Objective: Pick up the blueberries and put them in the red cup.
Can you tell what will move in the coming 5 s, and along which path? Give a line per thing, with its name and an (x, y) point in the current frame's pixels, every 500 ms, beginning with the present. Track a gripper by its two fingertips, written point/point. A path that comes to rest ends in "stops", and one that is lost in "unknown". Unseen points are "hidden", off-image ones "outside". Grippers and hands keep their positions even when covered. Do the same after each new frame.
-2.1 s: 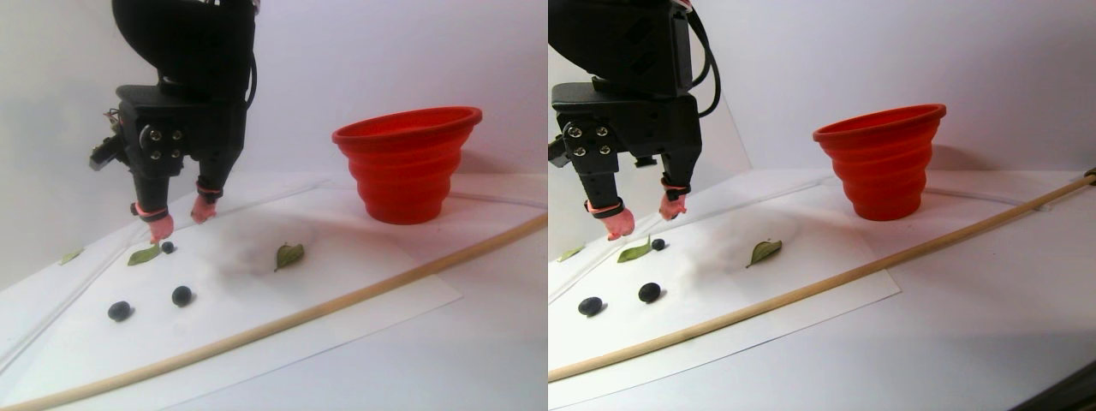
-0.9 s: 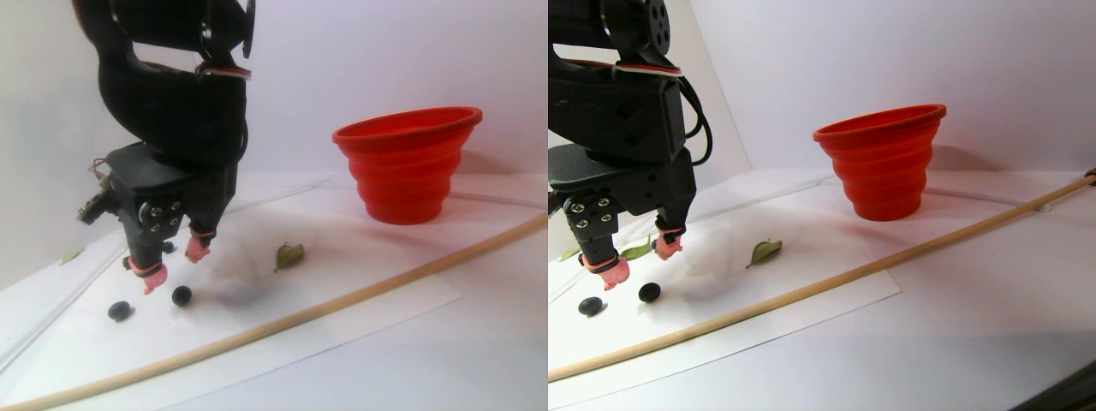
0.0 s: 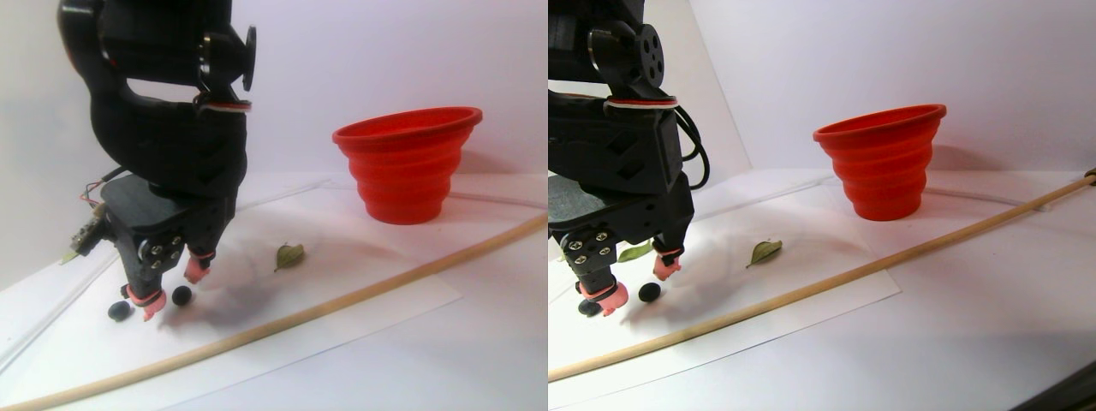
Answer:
blueberry: (181, 296) (181, 296) (181, 296) (183, 295) (185, 293) (192, 263) (200, 240) (211, 215) (227, 186) (248, 162) (267, 142)
black gripper with pink fingertips: (152, 313)/(192, 279) (156, 319)/(194, 284) (160, 317)/(195, 285) (166, 316)/(196, 287) (171, 312)/(197, 286) (177, 279)/(202, 257) (186, 254)/(212, 235) (197, 228)/(223, 212) (212, 197)/(239, 183) (233, 172)/(261, 159) (252, 154)/(279, 142)

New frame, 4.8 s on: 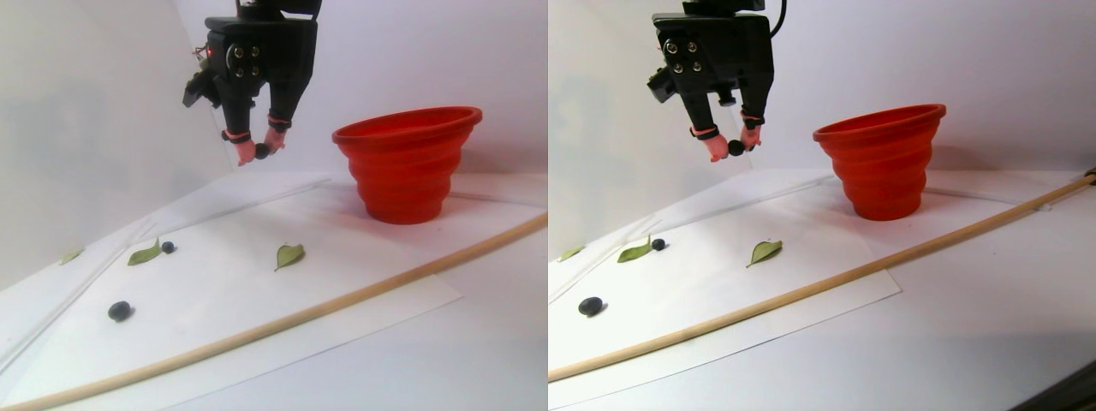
blueberry: (260, 151) (278, 133) (310, 116) (346, 107) (373, 98) hidden hidden hidden hidden hidden hidden
black gripper with pink fingertips: (247, 161)/(274, 149) (263, 144)/(290, 132) (294, 127)/(322, 114) (330, 117)/(359, 104) (358, 110)/(387, 95) (345, 112)/(375, 97) (316, 116)/(346, 103) (277, 118)/(307, 107) (243, 129)/(275, 118) (212, 154)/(245, 143) (187, 174)/(222, 163)

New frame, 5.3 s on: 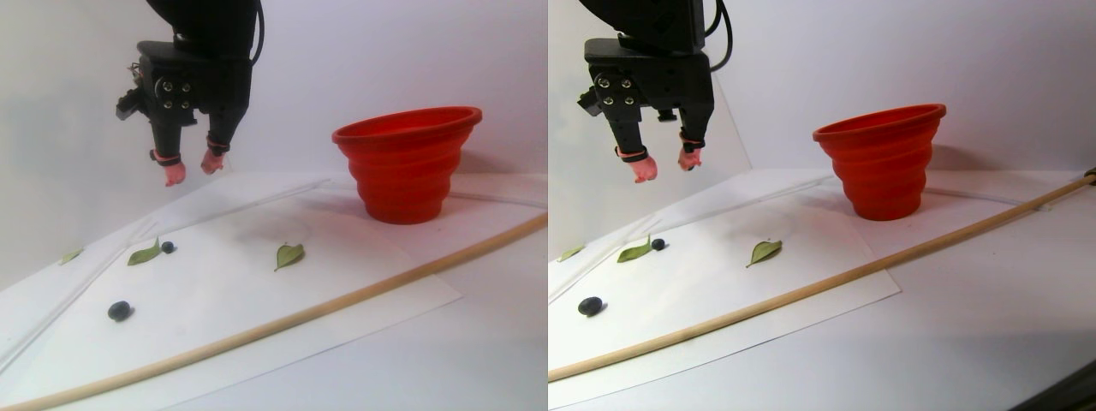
black gripper with pink fingertips: (175, 183)/(211, 171) (163, 196)/(196, 183) (158, 213)/(189, 199) (151, 228)/(182, 212) (149, 238)/(179, 220) (152, 245)/(179, 227) (154, 252)/(180, 234) (156, 256)/(180, 239) (153, 258)/(178, 241) stops

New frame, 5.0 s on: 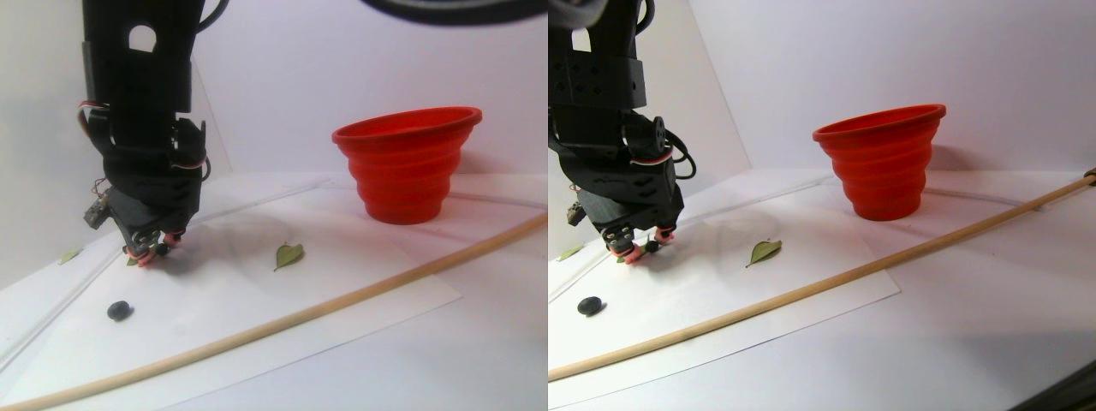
blueberry: (161, 250) (162, 250) (163, 246) (170, 234) (183, 219) (195, 203) (210, 186) (225, 167) (240, 148) (263, 129) (290, 111)
black gripper with pink fingertips: (146, 262)/(171, 245) (147, 261)/(171, 245) (149, 256)/(172, 240) (158, 244)/(180, 227) (171, 228)/(193, 213) (183, 212)/(206, 198) (197, 195)/(220, 181) (212, 176)/(236, 163) (227, 158)/(252, 146) (249, 140)/(275, 128) (275, 122)/(302, 109)

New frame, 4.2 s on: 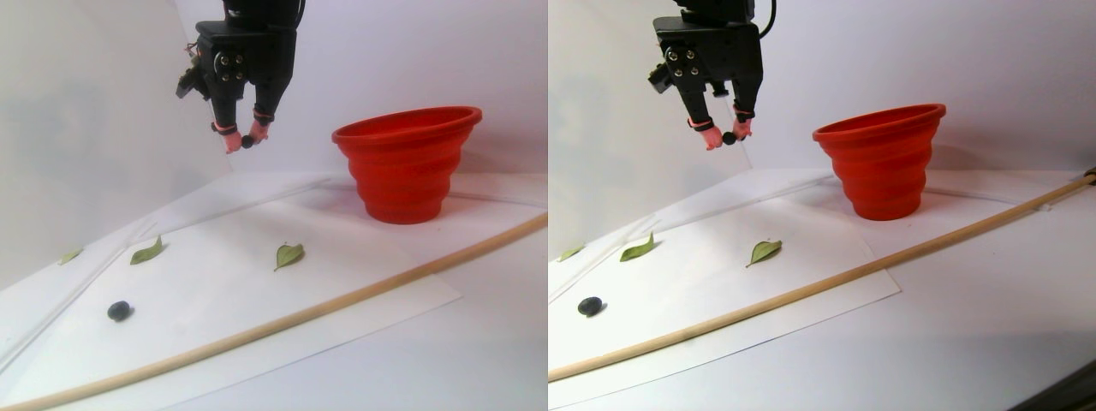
blueberry: (247, 140) (274, 122) (301, 104) (331, 89) (359, 96) (372, 113) hidden hidden hidden hidden hidden
black gripper with pink fingertips: (233, 151)/(259, 139) (259, 133)/(286, 120) (286, 115)/(313, 102) (315, 100)/(342, 87) (342, 96)/(370, 82) (341, 100)/(370, 86) (315, 107)/(346, 93) (276, 115)/(308, 104) (237, 127)/(272, 117) (199, 149)/(236, 139) (162, 171)/(202, 161)

